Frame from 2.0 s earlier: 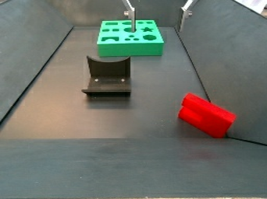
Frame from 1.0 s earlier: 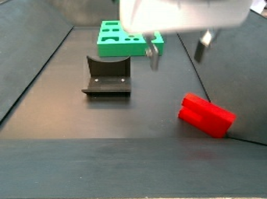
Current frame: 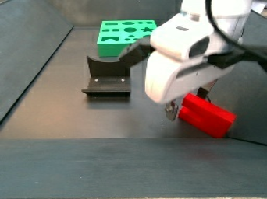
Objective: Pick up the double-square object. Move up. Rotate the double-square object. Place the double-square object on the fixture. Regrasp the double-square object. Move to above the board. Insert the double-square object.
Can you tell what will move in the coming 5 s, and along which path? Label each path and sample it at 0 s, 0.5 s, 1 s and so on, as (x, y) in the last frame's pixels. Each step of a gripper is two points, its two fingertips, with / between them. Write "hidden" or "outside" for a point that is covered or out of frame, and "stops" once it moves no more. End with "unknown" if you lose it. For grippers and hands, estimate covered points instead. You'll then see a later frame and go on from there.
red double-square block: (206, 115) (206, 115) (206, 115) (206, 115) (206, 115) (211, 103) (204, 91) (194, 79) (183, 67) (177, 64) (172, 64)
gripper: (172, 117)/(197, 103) (176, 131)/(197, 114) (182, 125)/(191, 117) (182, 123)/(191, 115) (183, 123)/(192, 115) (186, 112)/(195, 104) (170, 80)/(180, 74) (166, 71)/(178, 67) (165, 70)/(179, 69) (164, 69)/(180, 70) (164, 68)/(180, 72)

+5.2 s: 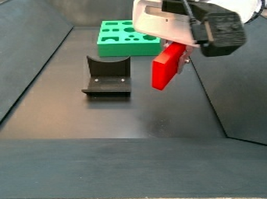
red double-square block: (170, 64) (166, 63) (163, 61) (163, 58) (163, 56) (166, 54) (169, 53) (172, 52) (173, 57) (171, 65) (170, 73)
gripper: (165, 67)/(179, 72) (166, 66)/(178, 73) (169, 66)/(176, 74) (171, 66)/(173, 74) (174, 66)/(170, 73) (176, 67)/(168, 73) (178, 68)/(166, 71) (179, 69)/(164, 70) (180, 72)/(165, 72) (177, 87)/(162, 87) (182, 96)/(151, 97)

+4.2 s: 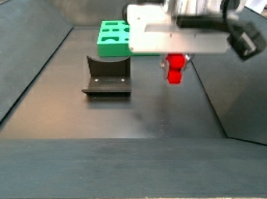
red double-square block: (172, 61) (171, 68) (169, 76) (167, 84) stops
gripper: (179, 78)/(164, 78) (175, 93)/(161, 94) (182, 93)/(152, 94) (187, 77)/(153, 77) (191, 62)/(157, 64) (186, 62)/(159, 71) (181, 60)/(164, 74) (176, 59)/(170, 75) (170, 58)/(177, 76) (165, 58)/(183, 76) (160, 60)/(188, 74)

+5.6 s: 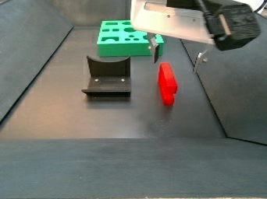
red double-square block: (167, 84) (167, 84) (167, 84) (167, 84) (167, 83) (169, 75) (171, 57) (172, 38) (172, 19) (156, 13) (137, 12)
gripper: (156, 62)/(191, 71) (155, 65)/(191, 68) (155, 70)/(190, 71) (154, 86)/(186, 87) (157, 98)/(176, 98) (161, 88)/(175, 89) (163, 74)/(178, 74) (166, 53)/(183, 53) (167, 32)/(185, 34) (145, 29)/(162, 31) (126, 28)/(143, 31)

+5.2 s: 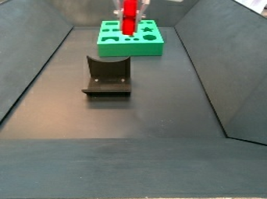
red double-square block: (130, 12) (115, 11) (106, 11) (105, 22) (106, 40) (106, 56) hidden (107, 68) stops
gripper: (120, 29)/(136, 31) (107, 27)/(124, 29) (97, 27)/(114, 27) (98, 26)/(115, 25) (102, 53)/(117, 52) (102, 74)/(116, 74) (101, 81)/(115, 80) (91, 70)/(121, 70) (86, 50)/(120, 49) (86, 21)/(121, 19) (88, 7)/(122, 4)

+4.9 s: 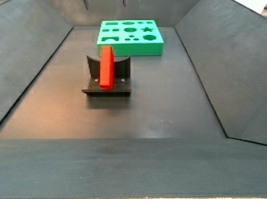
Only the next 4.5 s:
red double-square block: (107, 68) (107, 68) (107, 68) (107, 68) (107, 68) (107, 68) (107, 68) (106, 64) (106, 59) (105, 55)
gripper: (88, 7)/(122, 4) (88, 8)/(122, 5) (87, 9)/(123, 5) (88, 7)/(124, 5) (87, 6)/(125, 4) (88, 11)/(125, 8) (93, 38)/(127, 35) (95, 58)/(126, 56) (102, 70)/(120, 69) (99, 58)/(114, 58)

